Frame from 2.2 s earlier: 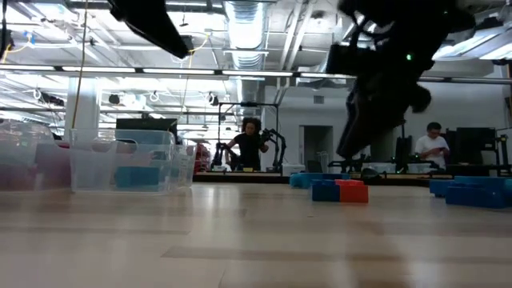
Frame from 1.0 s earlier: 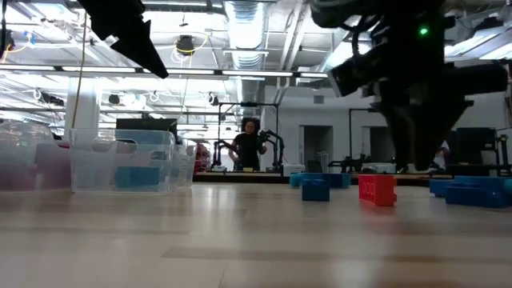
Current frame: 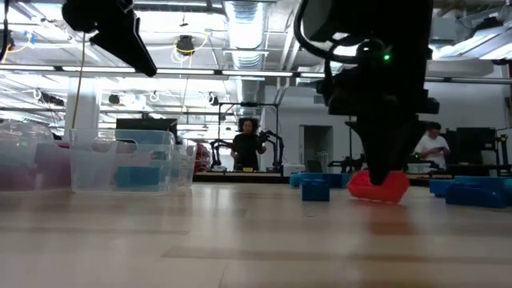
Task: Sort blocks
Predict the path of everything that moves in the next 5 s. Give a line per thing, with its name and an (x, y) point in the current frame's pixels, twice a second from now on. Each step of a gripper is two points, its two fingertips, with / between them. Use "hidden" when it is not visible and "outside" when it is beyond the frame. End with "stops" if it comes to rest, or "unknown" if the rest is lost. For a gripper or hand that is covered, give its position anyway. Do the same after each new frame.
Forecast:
red block: (378, 186) (378, 188) (378, 190) (351, 152) (282, 54) (251, 13) (246, 11) (241, 8) (206, 28) (147, 75) (129, 105)
robot's left gripper: (156, 72)/(155, 75) (151, 69)/(150, 69) (144, 64)/(142, 63) (154, 53)/(150, 52) (220, 27)/(220, 19) (226, 22)/(221, 8) (231, 9)/outside outside outside (146, 71)/(151, 72) (134, 111)/(139, 115)
robot's right gripper: (378, 183)/(392, 175) (378, 183)/(390, 174) (384, 205)/(394, 194) (365, 178)/(365, 173) (267, 45)/(269, 47) (257, 21)/(258, 22) (239, 21)/(241, 23) (231, 3)/(233, 7) (242, 13)/(246, 22) (257, 38)/(261, 45) (271, 34)/(271, 43)

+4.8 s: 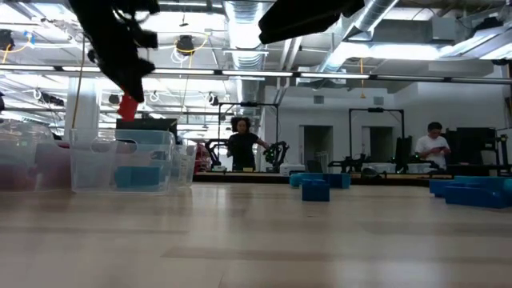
dark blue block: (315, 190) (315, 190) (315, 190) (318, 190) (324, 190) (326, 190) (287, 124) (254, 83) (225, 53) (208, 34) (182, 34)
robot's left gripper: (136, 97)/(142, 100) (119, 136)/(124, 139) (121, 132)/(130, 137) (136, 102)/(144, 105) (142, 81)/(148, 78) (144, 79)/(147, 75) (165, 69)/(156, 61) (199, 35)/(179, 32) (224, 25)/(211, 24) (224, 17)/(215, 15) (213, 12)/(207, 9)
robot's right gripper: (261, 31)/(264, 40) (288, 55)/(288, 62) (300, 93)/(305, 98) (295, 158)/(316, 159) (313, 195)/(335, 186) (332, 202)/(342, 196) (296, 130)/(301, 124) (239, 97)/(245, 93) (213, 63)/(221, 60) (202, 37)/(210, 36) (202, 43)/(215, 40)

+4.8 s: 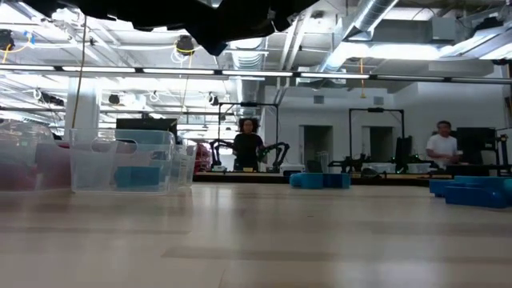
dark blue block: (208, 34) (142, 34) hidden hidden hidden hidden hidden hidden hidden hidden hidden
blue block: (450, 188) (450, 188) (450, 188) (450, 188) (450, 188) (450, 188) (450, 188) (448, 188) (399, 148) (321, 82) (243, 16)
robot's left gripper: (223, 18)/(217, 17) (167, 26)/(158, 17) outside outside (50, 41)/outside (158, 21)/(163, 8) (176, 33)/(183, 24) (176, 35)/(182, 26) (173, 39)/(178, 30) (186, 54)/(188, 47) (210, 20)/(207, 0)
robot's right gripper: (202, 38)/(211, 37) (231, 78)/(244, 70) (258, 115)/(269, 103) (273, 97)/(281, 88) (324, 100)/(330, 92) (420, 151)/(422, 144) (446, 167)/(456, 162) (444, 191)/(454, 183) (445, 193)/(448, 189) (309, 63)/(311, 67) outside

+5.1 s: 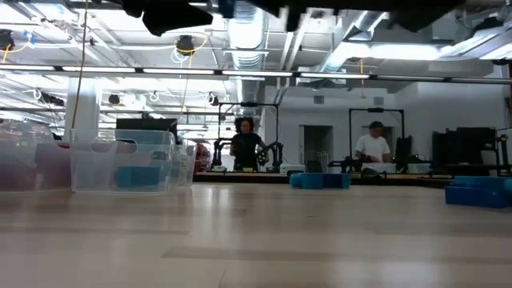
blue block: (227, 3) hidden hidden hidden (24, 28) hidden hidden hidden hidden hidden hidden
robot's left gripper: (212, 17)/outside (212, 12)/outside (211, 11)/(210, 2) (182, 9)/outside outside outside outside (23, 47)/outside (53, 54)/(28, 23) (47, 54)/(20, 20) (46, 54)/(18, 20)
robot's right gripper: outside outside outside (298, 54)/(301, 67) (361, 129)/(361, 129) (351, 130)/(353, 129) (342, 129)/(347, 126) (435, 156)/(432, 149) (483, 159)/(464, 152) (510, 187)/(479, 177) (508, 199)/(479, 189)

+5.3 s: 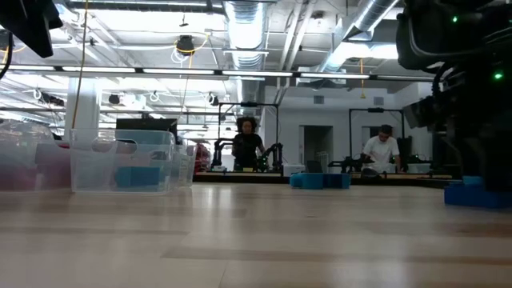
teal block: (491, 188) (413, 139) (278, 10) (248, 4) (232, 10) (246, 60) (276, 153) (286, 177) stops
robot's left gripper: (46, 54)/(19, 20) (88, 54)/(70, 33) (168, 13)/outside (206, 4)/outside (211, 8)/outside (207, 35)/(217, 26) (152, 43)/(158, 32) (142, 54)/(146, 45) (144, 58)/(147, 49) (143, 67)/(140, 59) (141, 69)/(136, 61)
robot's right gripper: (493, 196)/(481, 191) (410, 143)/(405, 140) outside outside outside (200, 19)/(206, 28) (193, 53)/(199, 59) (260, 44)/(265, 48) (318, 133)/(325, 131) (334, 169)/(340, 163) (330, 171)/(338, 166)

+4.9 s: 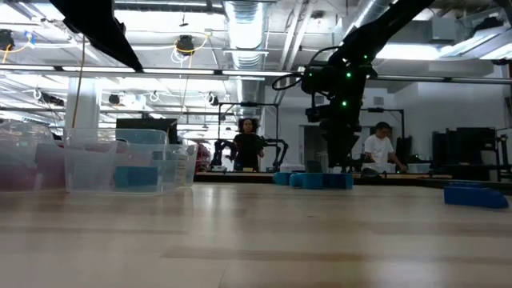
rounded teal block: (306, 181) (306, 181) (305, 181) (304, 181) (303, 181) (296, 181) (291, 181) stops
long teal and blue block: (335, 181) (334, 181) (329, 181) (325, 181) (322, 181) (314, 176) (308, 178) (302, 153) (292, 106) (282, 59) (272, 22)
robot's left gripper: (142, 68)/(138, 61) (139, 70)/(133, 61) (139, 70)/(133, 61) (170, 65)/(158, 64) (175, 79)/(165, 80) (160, 81)/(148, 80) (156, 84)/(143, 85) (156, 84)/(142, 85) (163, 79)/(149, 78) (203, 32)/(189, 48) outside/(208, 0)
robot's right gripper: (330, 168)/(339, 164) (335, 192)/(342, 185) (356, 184)/(358, 180) (341, 127)/(342, 127) (326, 148)/(330, 145) (321, 179)/(330, 174) (317, 191)/(324, 187) (318, 191)/(322, 186) (330, 158)/(331, 156) (305, 74)/(298, 88) (297, 21)/(285, 48)

